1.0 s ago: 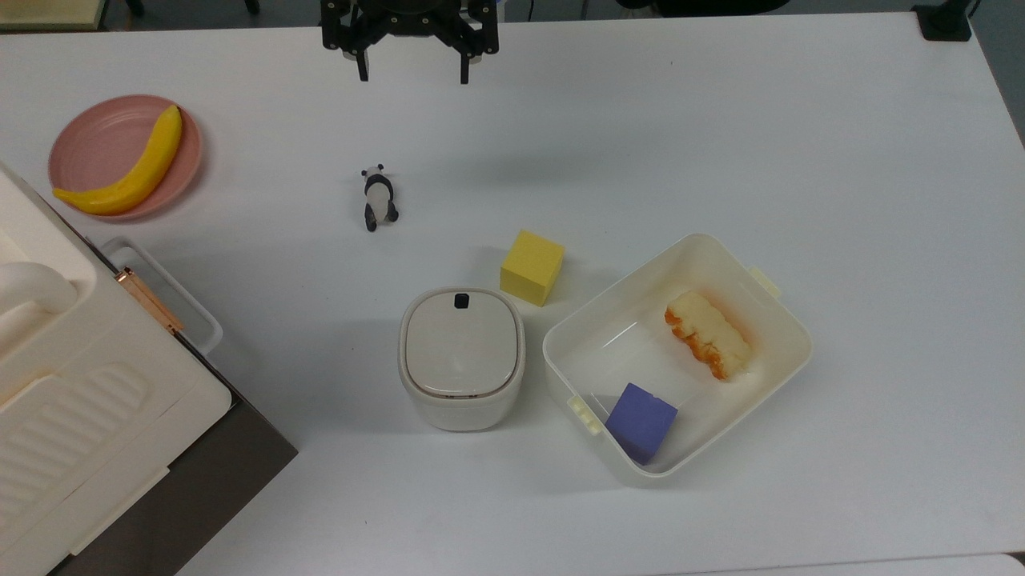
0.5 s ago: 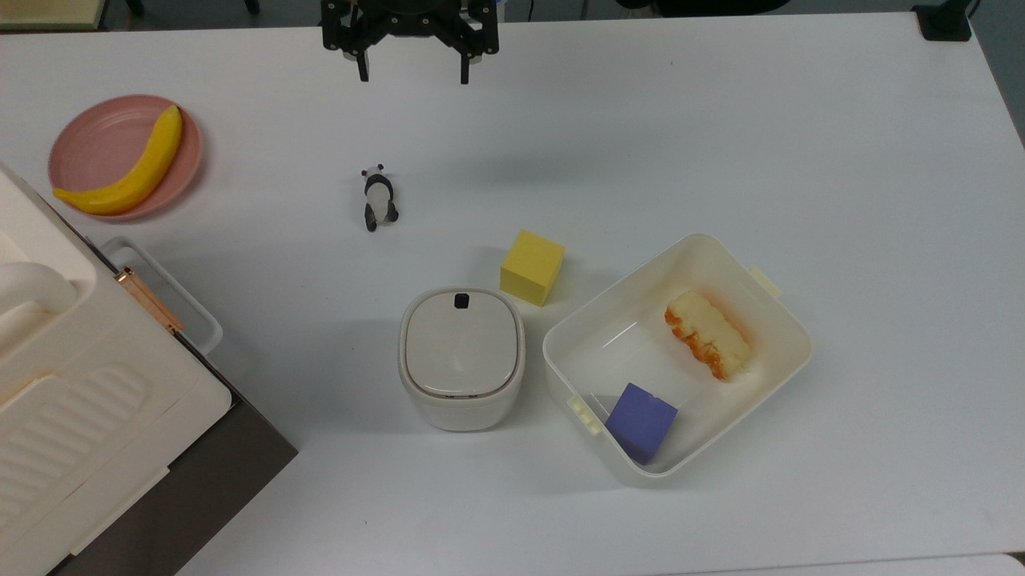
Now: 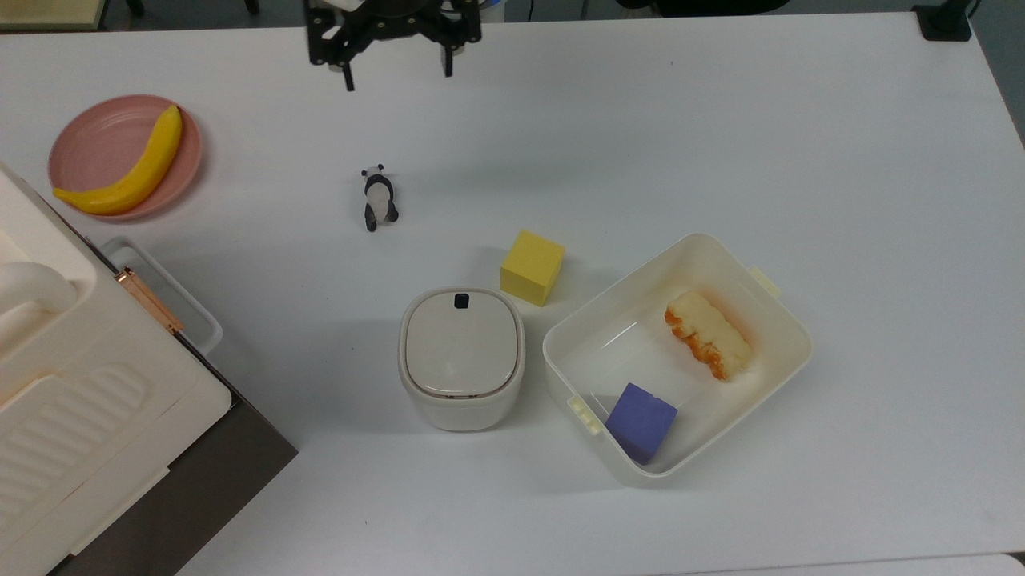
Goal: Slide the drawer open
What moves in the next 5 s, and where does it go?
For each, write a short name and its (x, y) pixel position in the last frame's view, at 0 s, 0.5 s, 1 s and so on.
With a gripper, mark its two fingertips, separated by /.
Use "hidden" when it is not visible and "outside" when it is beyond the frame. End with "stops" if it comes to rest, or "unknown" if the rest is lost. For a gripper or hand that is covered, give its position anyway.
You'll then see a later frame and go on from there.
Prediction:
brown wooden drawer with white handle: (93, 346) (93, 346) (93, 346) (93, 346) (93, 346) (93, 346) (96, 344) (100, 340) (126, 321) (161, 298) (168, 294)
gripper: (351, 84)/(440, 71) (277, 149)/(361, 125) (199, 211)/(281, 180) (185, 266)/(265, 237) (171, 299)/(241, 274) (175, 301)/(224, 284) (179, 300)/(213, 288) (188, 298)/(200, 293) (208, 281)/(221, 277) (247, 252)/(257, 247) (259, 250)/(296, 234)

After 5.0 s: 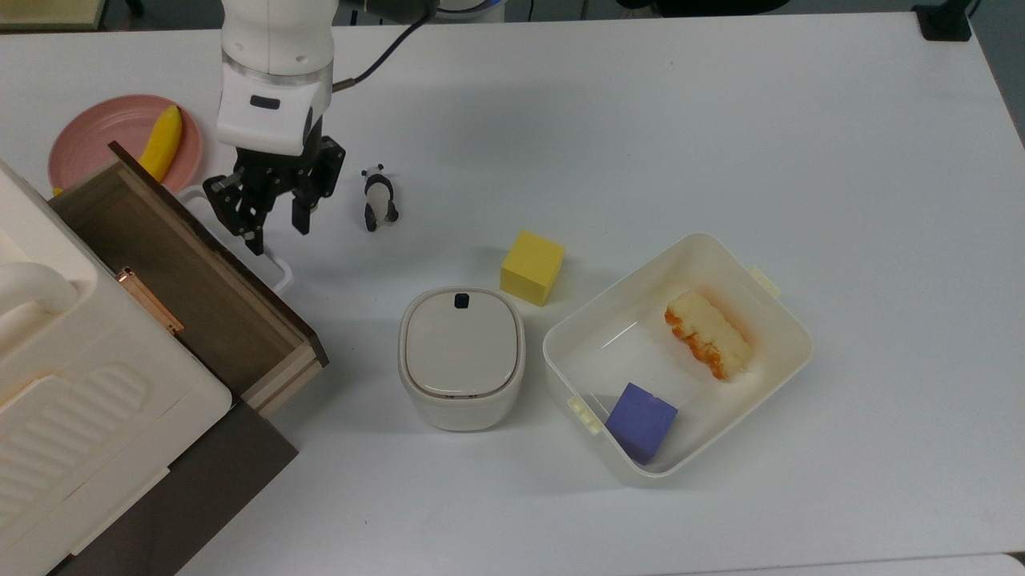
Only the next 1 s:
gripper: (258, 250)/(298, 233) (297, 210)/(376, 191) (363, 122)/(448, 118)

